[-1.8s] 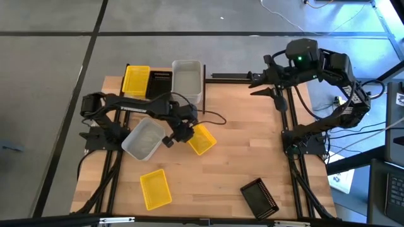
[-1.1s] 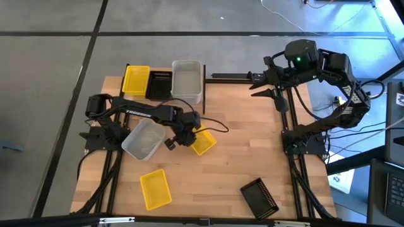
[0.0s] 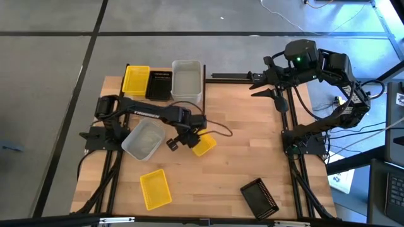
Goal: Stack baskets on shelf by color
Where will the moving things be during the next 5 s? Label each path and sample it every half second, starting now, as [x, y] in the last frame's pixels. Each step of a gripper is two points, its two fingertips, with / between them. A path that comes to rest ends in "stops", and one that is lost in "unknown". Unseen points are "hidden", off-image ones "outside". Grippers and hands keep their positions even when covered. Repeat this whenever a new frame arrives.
yellow plastic basket: [199, 138] [190, 132] [186, 102] [155, 72] [135, 72] [131, 71] stops
robot's left gripper: [189, 143]/[189, 143] [179, 138]/[179, 138] [178, 115]/[178, 115] [162, 79]/[162, 79] [147, 74]/[147, 74] [141, 75]/[141, 75] stops
robot's right gripper: [251, 96]/[249, 90] [250, 96]/[249, 90] [250, 84]/[250, 78] [239, 77]/[239, 71] [234, 78]/[235, 72] stops

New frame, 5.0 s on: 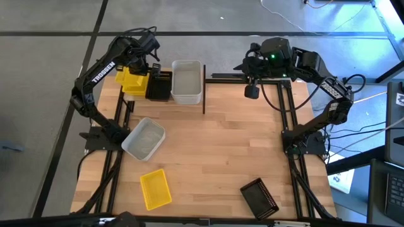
yellow plastic basket: [130, 72] [133, 74] [132, 74] [134, 77] stops

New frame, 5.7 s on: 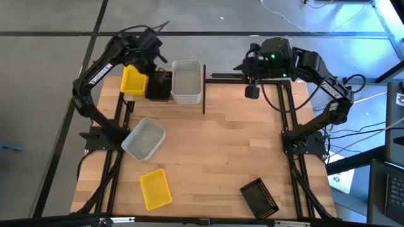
robot's left gripper: [153, 73]/[153, 73] [159, 103]/[159, 103] [140, 120]/[140, 120] [132, 124]/[132, 124] [133, 123]/[133, 125] [130, 125]/[130, 128] stops
robot's right gripper: [232, 76]/[233, 70] [236, 91]/[235, 85] [230, 105]/[229, 99] [214, 129]/[213, 123] [203, 130]/[203, 124] [181, 127]/[181, 122] [168, 136]/[167, 131] [164, 143]/[161, 139] [162, 145]/[160, 141] [161, 142]/[159, 138] [166, 143]/[163, 140]

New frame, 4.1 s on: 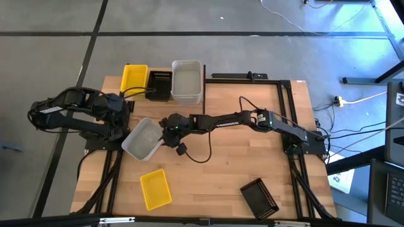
translucent white basket: [143, 139] [143, 139] [143, 139] [144, 139] [144, 139] [146, 139] [154, 140] [158, 140] [157, 139] [161, 140] [172, 150]
robot's right gripper: [161, 144]/[159, 140] [161, 141]/[158, 137] [167, 144]/[164, 140] [161, 143]/[159, 139] [161, 141]/[159, 138] [164, 143]/[161, 139] [172, 143]/[169, 140] [172, 143]/[170, 140] [174, 145]/[171, 142] [174, 148]/[174, 148] [182, 163]/[182, 163]

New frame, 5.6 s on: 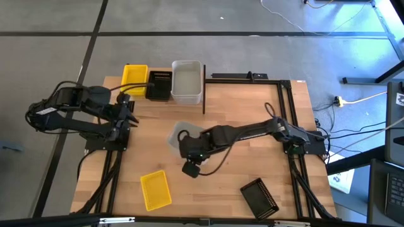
translucent white basket: [190, 143] [201, 143] [211, 136] [216, 111] [218, 76] [196, 57] [189, 58] [187, 64] [185, 68] stops
robot's left gripper: [139, 123]/[138, 126] [144, 117]/[143, 120] [146, 112]/[146, 115] [150, 108]/[150, 111] [154, 93]/[154, 97] [153, 89]/[154, 93] [154, 84]/[154, 87] [154, 85]/[155, 88] [163, 79]/[163, 83] [170, 72]/[171, 75] [173, 72]/[174, 75]
robot's right gripper: [191, 160]/[191, 160] [196, 160]/[196, 160] [200, 157]/[200, 157] [215, 136]/[215, 136] [207, 95]/[207, 95] [187, 70]/[187, 70] [176, 75]/[176, 75] [175, 80]/[175, 80] [176, 80]/[176, 80] stops

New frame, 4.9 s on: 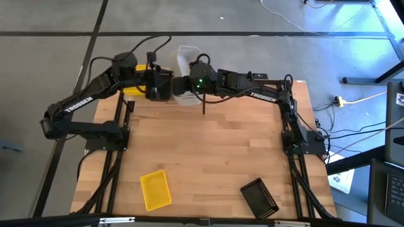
robot's right gripper: [178, 81]/[178, 81] [177, 82]/[178, 81] [179, 78]/[181, 78] [179, 77]/[180, 77] stops

